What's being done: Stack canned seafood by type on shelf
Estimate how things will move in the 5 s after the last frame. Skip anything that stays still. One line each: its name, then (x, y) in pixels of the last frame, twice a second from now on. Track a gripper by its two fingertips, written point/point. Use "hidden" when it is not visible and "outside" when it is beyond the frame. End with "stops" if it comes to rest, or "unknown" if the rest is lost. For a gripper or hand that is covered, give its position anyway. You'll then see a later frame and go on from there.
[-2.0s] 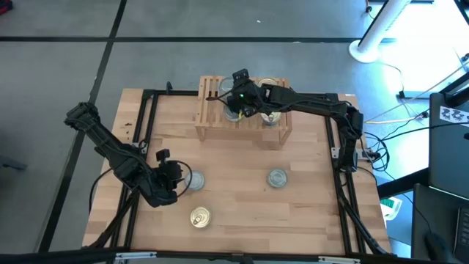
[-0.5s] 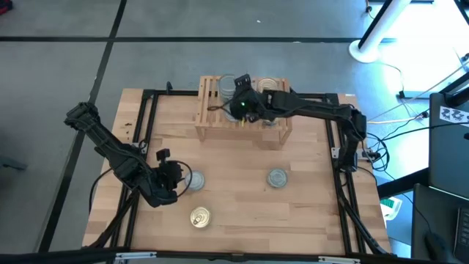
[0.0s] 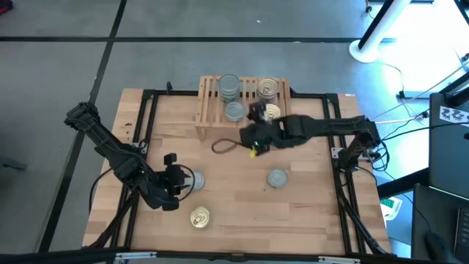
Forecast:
silver can: (194, 180) (194, 180) (194, 180) (194, 180) (194, 180) (194, 180) (194, 179) (196, 179) (198, 181) (200, 182) (205, 180)
robot's left gripper: (190, 178)/(190, 185) (196, 191)/(196, 198) (202, 197)/(201, 204) (199, 195)/(199, 201) (197, 190)/(198, 197) (197, 187)/(198, 193) (195, 184)/(196, 190) (196, 188)/(196, 188) (199, 192)/(199, 192) (200, 193)/(200, 193) (206, 190)/(206, 190)
robot's right gripper: (249, 128)/(247, 115) (264, 182)/(261, 169) (261, 202)/(258, 188) (234, 205)/(232, 191) (218, 197)/(215, 186) (214, 195)/(210, 185) (213, 195)/(209, 185) (213, 195)/(209, 185) (213, 195)/(209, 185) (214, 194)/(210, 185) (215, 188)/(211, 179)

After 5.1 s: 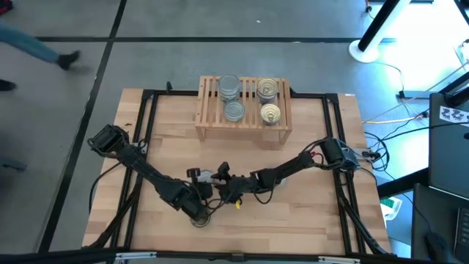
silver can: (206, 180) (207, 179) (209, 180) (210, 181) (211, 182) (210, 181) (211, 176) (220, 154) (234, 114) (234, 111) (234, 109)
robot's left gripper: (207, 189)/(207, 189) (209, 188)/(209, 188) (210, 188)/(210, 188) (213, 189)/(213, 189) (212, 188)/(212, 189) (205, 184)/(205, 190) (184, 180)/(185, 187) (183, 182)/(184, 189) (187, 184)/(188, 191) stops
robot's right gripper: (215, 187)/(211, 178) (217, 187)/(212, 179) (217, 187)/(212, 179) (216, 186)/(212, 178) (216, 184)/(214, 179) (214, 182)/(212, 177) (213, 181)/(210, 177) (227, 158)/(225, 153) (240, 122)/(240, 117) (238, 117)/(238, 110) (240, 111)/(239, 104)

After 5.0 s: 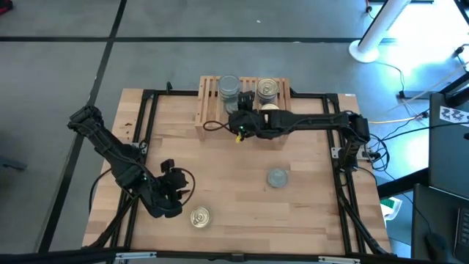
robot's left gripper: (188, 184)/(189, 191) (188, 184)/(189, 191) (188, 184)/(189, 191) (188, 184)/(189, 191) (188, 184)/(189, 191) (188, 184)/(190, 191) (188, 184)/(190, 191) (188, 184)/(190, 191) (191, 186)/(191, 193) (205, 197)/(204, 205) (218, 216)/(216, 224)
robot's right gripper: (240, 111)/(239, 104) (240, 110)/(239, 104) (240, 114)/(238, 103) (239, 116)/(236, 105) (237, 116)/(234, 105) (240, 119)/(237, 107) (241, 116)/(238, 104) (247, 114)/(244, 103) (250, 125)/(247, 114) (270, 167)/(270, 154) (279, 194)/(278, 180)

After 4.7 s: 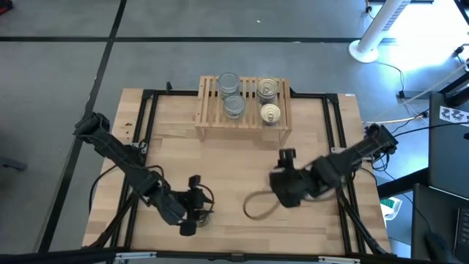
gold pull-tab can: (200, 217) hidden (200, 217) (200, 217) (200, 217) hidden hidden (200, 216) (200, 214) (201, 210) (201, 206)
robot's left gripper: (214, 203)/(213, 211) (212, 228)/(210, 235) (203, 239)/(202, 246) (204, 228)/(203, 235) (203, 227)/(202, 234) (206, 222)/(206, 229) (205, 222)/(204, 234) (202, 226)/(200, 239) (203, 226)/(201, 236) (204, 223)/(202, 231) (204, 215)/(203, 220)
robot's right gripper: (276, 182)/(275, 168) (275, 205)/(274, 190) (260, 222)/(258, 208) (245, 231)/(241, 219) (236, 230)/(232, 218) stops

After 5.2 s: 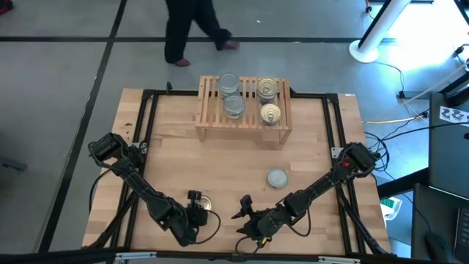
gold pull-tab can: (202, 205) (206, 204) (210, 203) (218, 200) (222, 199) (223, 199) (225, 199) stops
robot's left gripper: (205, 214)/(204, 217) (205, 215)/(205, 215) (210, 214)/(210, 214) (220, 210)/(220, 210) (222, 208)/(222, 208) (224, 209)/(224, 209) (227, 207)/(227, 207) stops
robot's right gripper: (237, 230)/(232, 218) (237, 230)/(232, 218) (233, 222)/(228, 211) (231, 213)/(227, 205) (231, 210)/(227, 202) (232, 210)/(228, 201) (231, 207)/(228, 199) (231, 208)/(228, 199) stops

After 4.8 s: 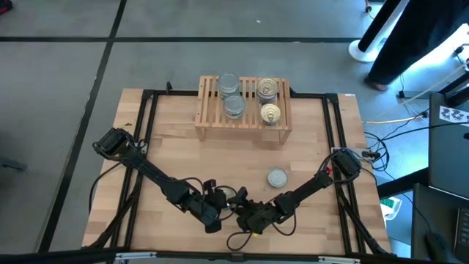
gold pull-tab can: (226, 199) (227, 197) (228, 196) (228, 196) (227, 196) (232, 188) (238, 178) (244, 168) (255, 138) (267, 103) (272, 88)
robot's left gripper: (227, 206)/(227, 206) (228, 205)/(228, 205) (229, 205)/(229, 205) (229, 205)/(229, 205) (229, 204)/(229, 204) (226, 206)/(226, 211) (213, 199)/(213, 206) (208, 195)/(208, 202) (210, 194)/(210, 201) stops
robot's right gripper: (233, 210)/(229, 201) (233, 210)/(230, 202) (233, 209)/(230, 201) (232, 204)/(229, 196) (230, 203)/(228, 197) (230, 202)/(228, 195) (231, 202)/(229, 195) (243, 182)/(243, 174) (265, 138)/(267, 130) (270, 105)/(271, 96) (275, 95)/(275, 87)

